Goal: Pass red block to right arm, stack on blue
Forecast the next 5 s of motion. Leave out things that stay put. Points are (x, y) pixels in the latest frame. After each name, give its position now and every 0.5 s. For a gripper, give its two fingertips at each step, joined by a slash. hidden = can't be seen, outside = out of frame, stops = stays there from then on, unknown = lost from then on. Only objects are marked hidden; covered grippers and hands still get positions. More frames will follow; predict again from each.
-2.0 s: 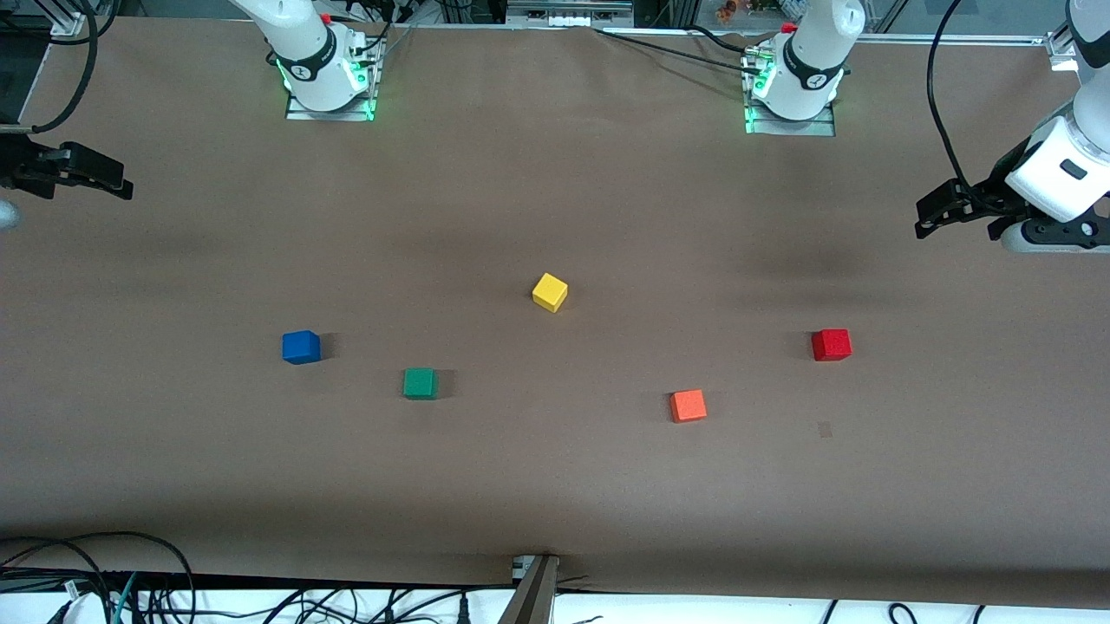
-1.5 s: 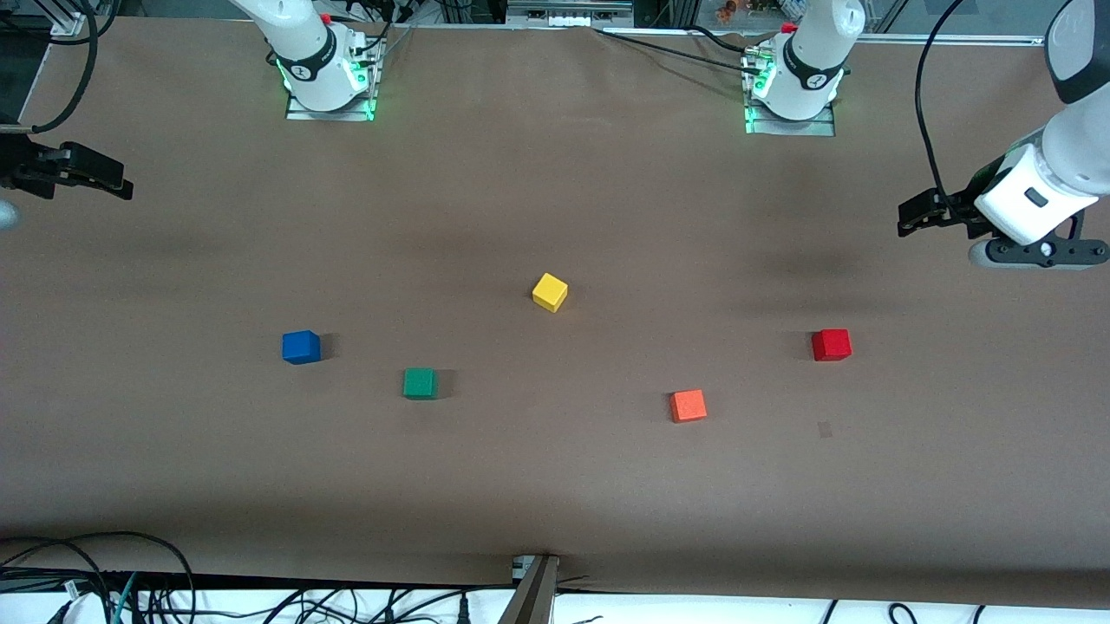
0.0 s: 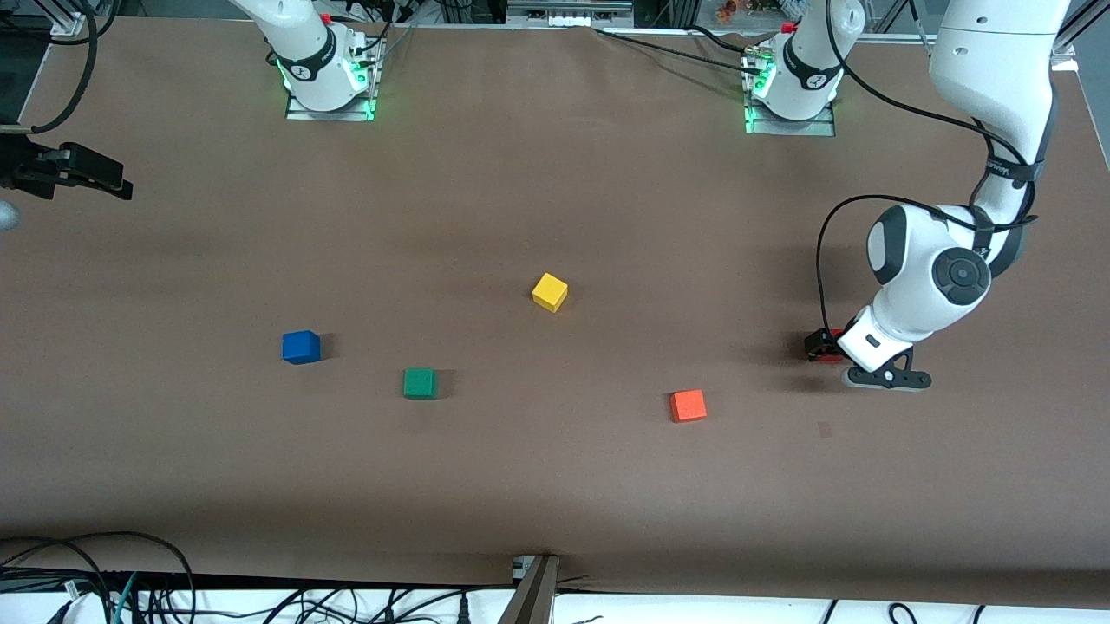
red block: (831, 345) (831, 345) (831, 345) (831, 345) (806, 353) (782, 362) (755, 368) (717, 361) (677, 352) (628, 337) (586, 325)
robot's left gripper: (811, 357)/(858, 360) (805, 349)/(851, 353) (807, 347)/(852, 350) (811, 348)/(839, 350) (812, 350)/(840, 353) (766, 357)/(794, 366) (740, 363)/(766, 376) (702, 357)/(726, 375) (655, 337)/(675, 360) (607, 316)/(620, 345) (574, 309)/(583, 343)
robot's right gripper: (55, 192)/(127, 193) (55, 192)/(127, 193) (55, 192)/(127, 193) (56, 193)/(128, 194) (60, 195)/(131, 196) (85, 212)/(153, 211) (114, 222)/(177, 219) (207, 241)/(252, 234) (305, 267)/(327, 263) (346, 282)/(352, 283) (391, 303)/(389, 308)

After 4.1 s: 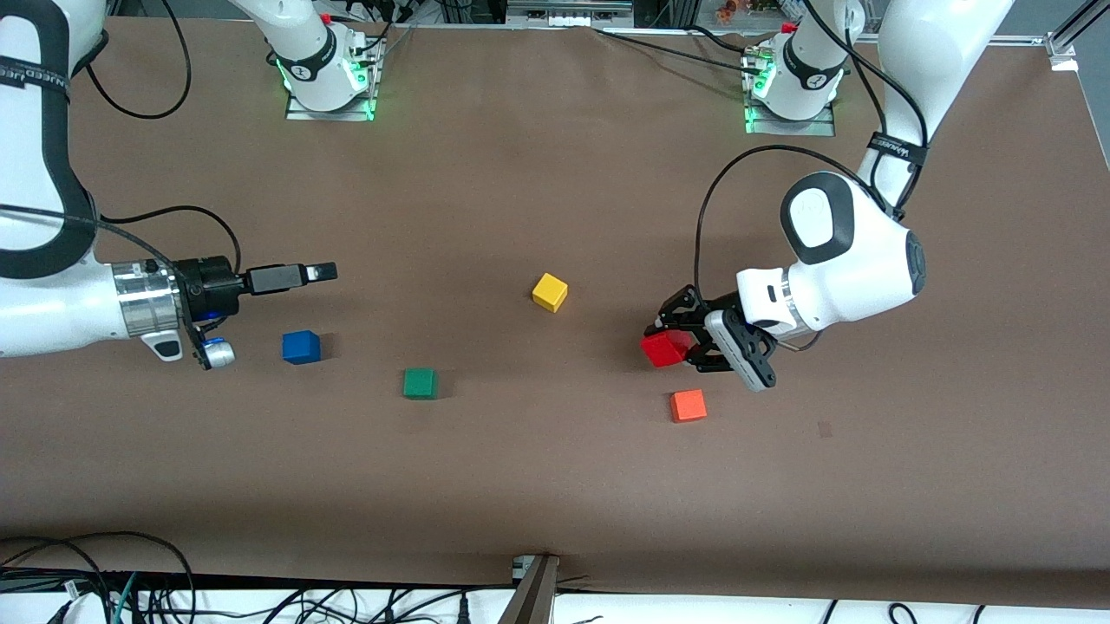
red block: (664, 348) (613, 332) (578, 324) (543, 316) (531, 314) (531, 318) (530, 318) (528, 316) (526, 315) (524, 314) (507, 317)
robot's left gripper: (644, 333)/(662, 358) (588, 308)/(600, 338) (567, 309)/(575, 343) (521, 295)/(524, 332) (518, 298)/(521, 336) (517, 300)/(520, 337) (517, 301)/(520, 338) (516, 301)/(519, 338) (512, 299)/(515, 336) (510, 298)/(513, 337) (509, 281)/(514, 344)
robot's right gripper: (321, 272)/(338, 270) (359, 288)/(362, 292) (398, 308)/(393, 313) (453, 314)/(446, 317) (457, 315)/(448, 314) (474, 316)/(462, 315) (507, 321)/(499, 322) (529, 323)/(524, 324) stops

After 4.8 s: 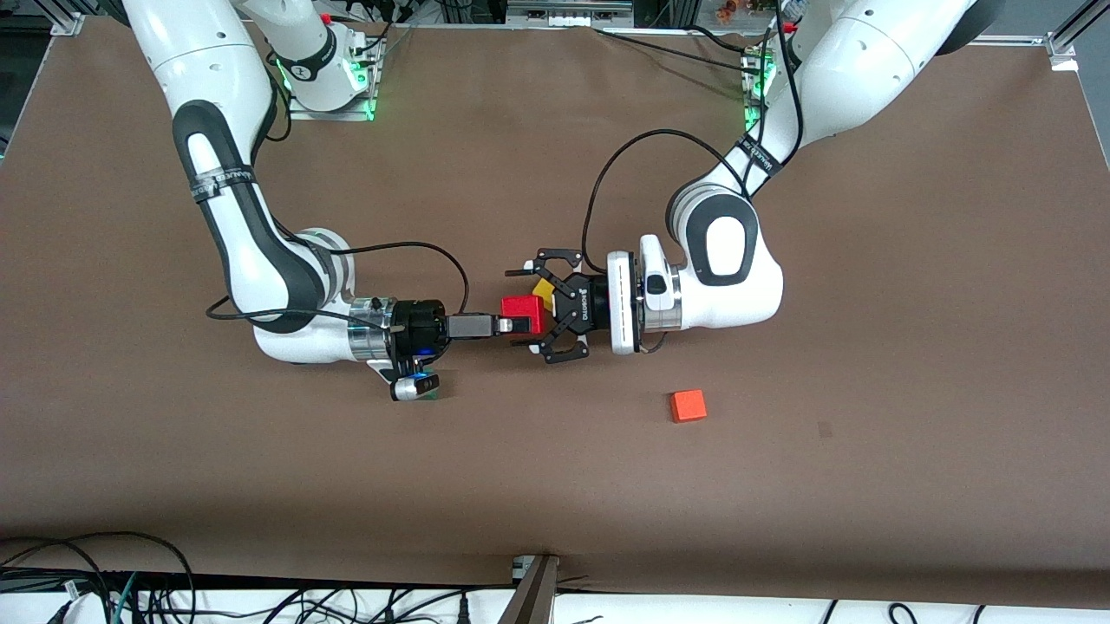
red block: (522, 314) (480, 324) (432, 333) (360, 337) (302, 341) (291, 343) stops
robot's left gripper: (505, 278)/(510, 340) (522, 289)/(529, 353) (604, 280)/(604, 345) (665, 228)/(669, 288) (702, 235)/(731, 281) (756, 271)/(814, 296) (908, 288)/(985, 298) (947, 280)/(1024, 285) (931, 250)/(1007, 252) (932, 219)/(1005, 220) (928, 220)/(1001, 223)
robot's right gripper: (538, 322)/(535, 322) (507, 337)/(503, 336) (436, 343)/(443, 339) (350, 353)/(371, 345) (287, 355)/(316, 349) (276, 353)/(305, 349) (276, 355)/(305, 351) (277, 354)/(306, 349) (262, 354)/(311, 347) (227, 336)/(280, 329) (159, 301)/(221, 295)

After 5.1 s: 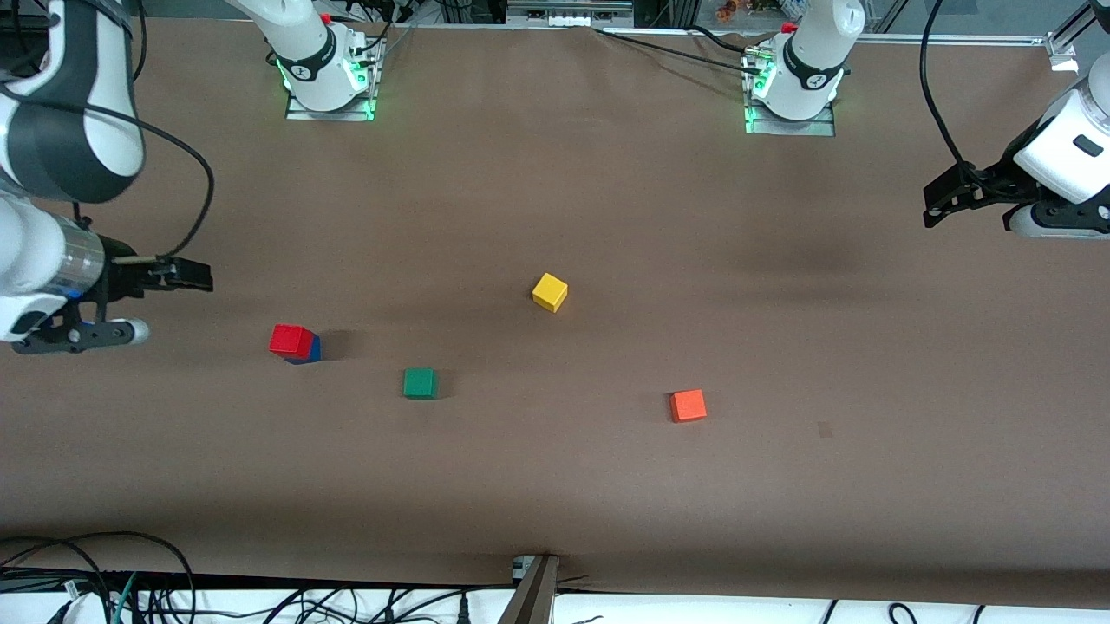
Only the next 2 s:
robot's right gripper: (144, 291)/(208, 285) (96, 244)/(164, 241) (50, 215)/(128, 211) (46, 176)/(124, 171) (53, 180)/(128, 175)

